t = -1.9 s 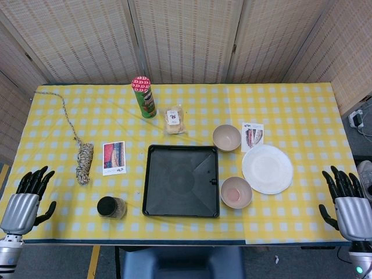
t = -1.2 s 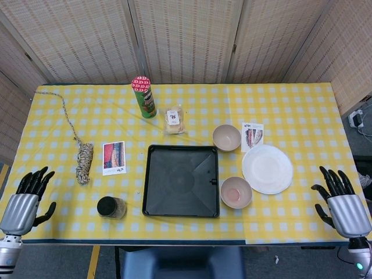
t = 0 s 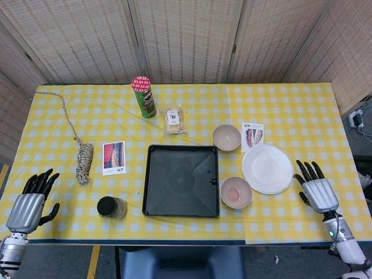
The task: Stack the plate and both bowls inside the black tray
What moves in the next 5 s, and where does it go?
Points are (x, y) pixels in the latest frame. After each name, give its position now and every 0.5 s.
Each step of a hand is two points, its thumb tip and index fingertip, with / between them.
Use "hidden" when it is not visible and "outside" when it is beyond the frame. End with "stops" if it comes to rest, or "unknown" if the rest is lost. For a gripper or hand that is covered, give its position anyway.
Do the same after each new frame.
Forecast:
white plate: (267, 169) (267, 169) (267, 169) (267, 168) (267, 163) (250, 163) (205, 172) (182, 177) (180, 180) (182, 182) (183, 184)
left hand: (58, 204)/(59, 174) (58, 206)/(59, 176) (58, 208)/(59, 177) (55, 206)/(55, 175) (54, 205)/(54, 175) (53, 204)/(52, 173) (46, 203)/(43, 172) (40, 202)/(35, 170) (36, 202)/(31, 170) (36, 202)/(31, 170) (40, 203)/(35, 171)
right hand: (301, 193)/(294, 176) (291, 192)/(284, 177) (284, 191)/(277, 175) (281, 190)/(275, 178) (283, 186)/(280, 177) (268, 188)/(265, 180) (222, 185)/(218, 178) (196, 185)/(191, 178) (193, 187)/(179, 172) (198, 187)/(180, 169) (213, 190)/(196, 173)

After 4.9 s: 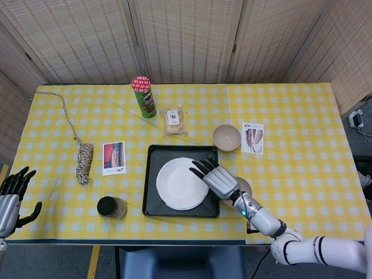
pink bowl: (236, 192) (236, 192) (236, 192) (236, 192) (236, 192) (239, 182) (215, 180) (193, 179) (179, 181) stops
left hand: (40, 203)/(35, 171) (38, 203)/(33, 171) (41, 203)/(37, 171) (45, 203)/(42, 171) (41, 202)/(46, 174) (41, 202)/(46, 174) (39, 201)/(44, 174) (35, 201)/(39, 173) (29, 201)/(32, 173) (27, 201)/(29, 173) (30, 201)/(32, 173)
right hand: (209, 186)/(189, 169) (232, 204)/(221, 189) (245, 205)/(237, 193) (253, 205)/(249, 197) (250, 203)/(247, 198) (246, 197)/(245, 194) (227, 196)/(223, 191) (206, 193)/(201, 188) (192, 191)/(186, 186) (195, 190)/(185, 180) (219, 177)/(206, 161)

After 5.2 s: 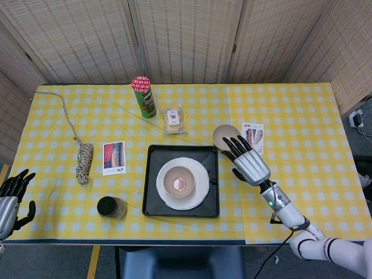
beige bowl: (227, 138) (227, 138) (227, 138) (226, 137) (220, 136) (205, 146) (183, 169) (178, 176) (178, 178) stops
right hand: (233, 169)/(222, 152) (242, 156)/(237, 145) (234, 154)/(229, 144) (229, 152)/(226, 146) (225, 152)/(224, 148) (212, 162)/(210, 158) (195, 183)/(191, 178) (191, 188)/(185, 183) (191, 191)/(184, 184) (191, 192)/(184, 185) (196, 191)/(181, 177)

